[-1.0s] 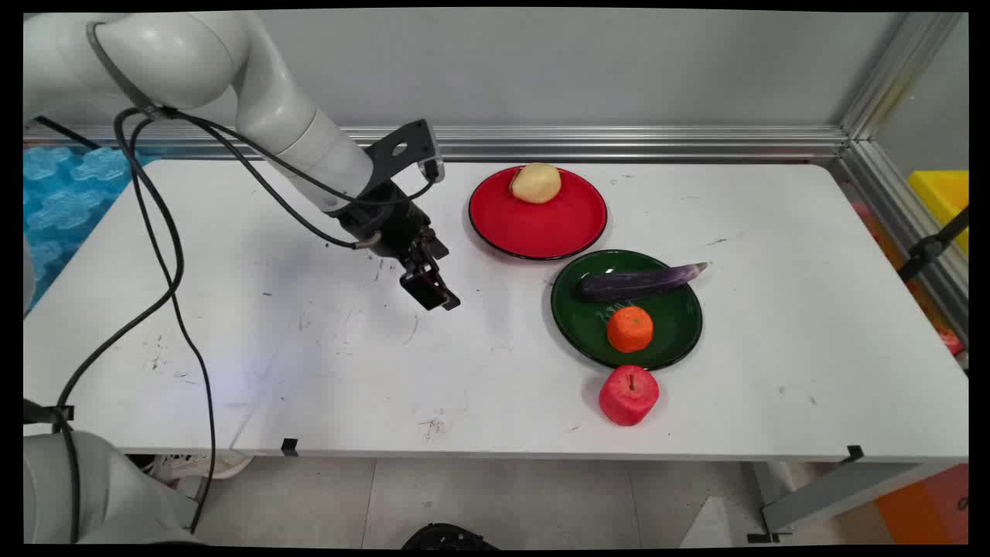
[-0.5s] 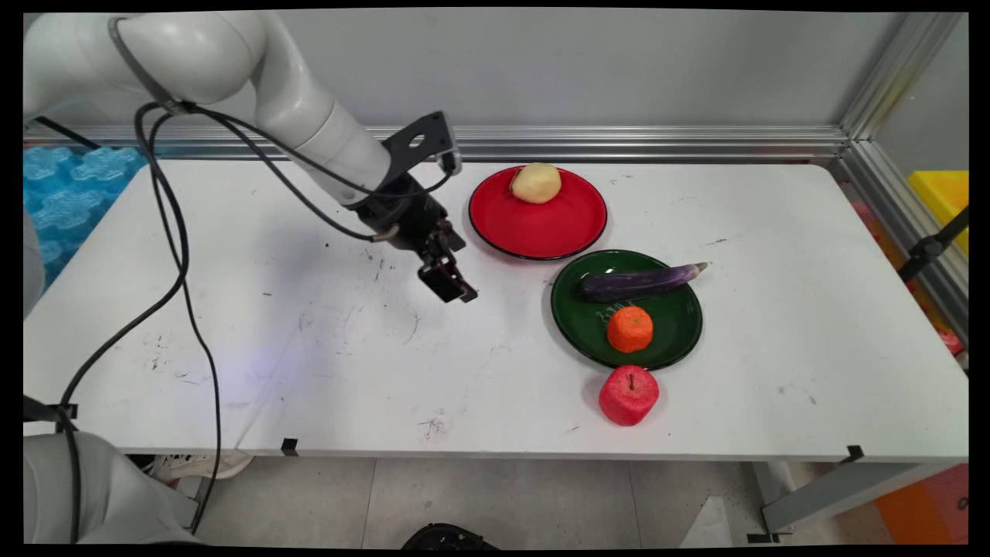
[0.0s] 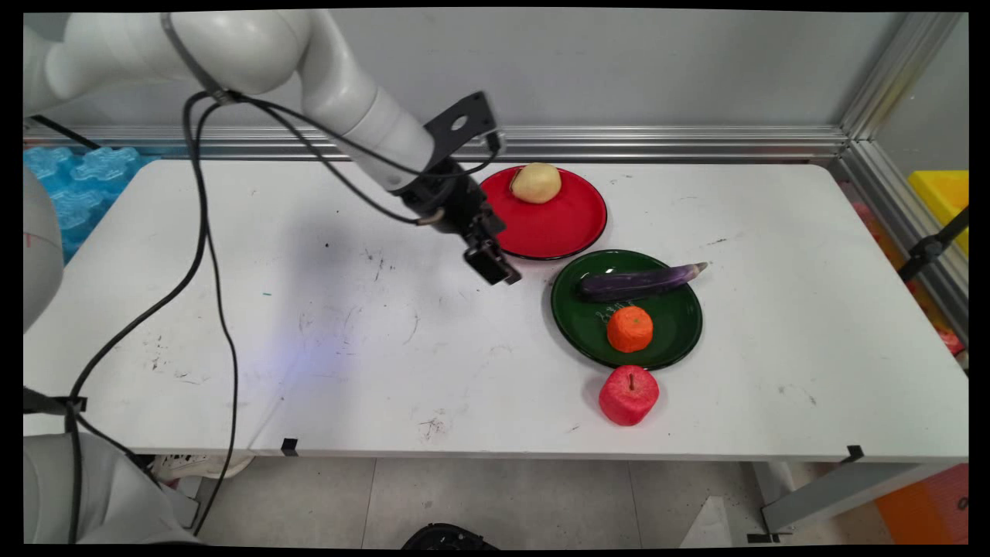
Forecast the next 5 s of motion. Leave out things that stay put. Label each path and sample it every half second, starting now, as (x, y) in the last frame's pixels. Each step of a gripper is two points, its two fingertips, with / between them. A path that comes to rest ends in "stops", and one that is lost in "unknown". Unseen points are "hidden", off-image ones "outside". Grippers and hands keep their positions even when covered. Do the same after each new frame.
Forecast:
purple eggplant: (639, 283) (639, 283) (639, 283) (639, 283) (639, 283) (638, 282) (638, 274) (644, 258) (630, 225) (591, 205) (578, 198)
robot gripper: (510, 282)/(518, 274) (560, 270)/(568, 261) (599, 272)/(607, 262) (621, 286)/(630, 273) (628, 302)/(636, 283) (626, 306)/(631, 283) (619, 291)/(625, 274) (626, 275)/(631, 256) (613, 243)/(618, 224) (575, 219)/(581, 202) (561, 213)/(567, 196)

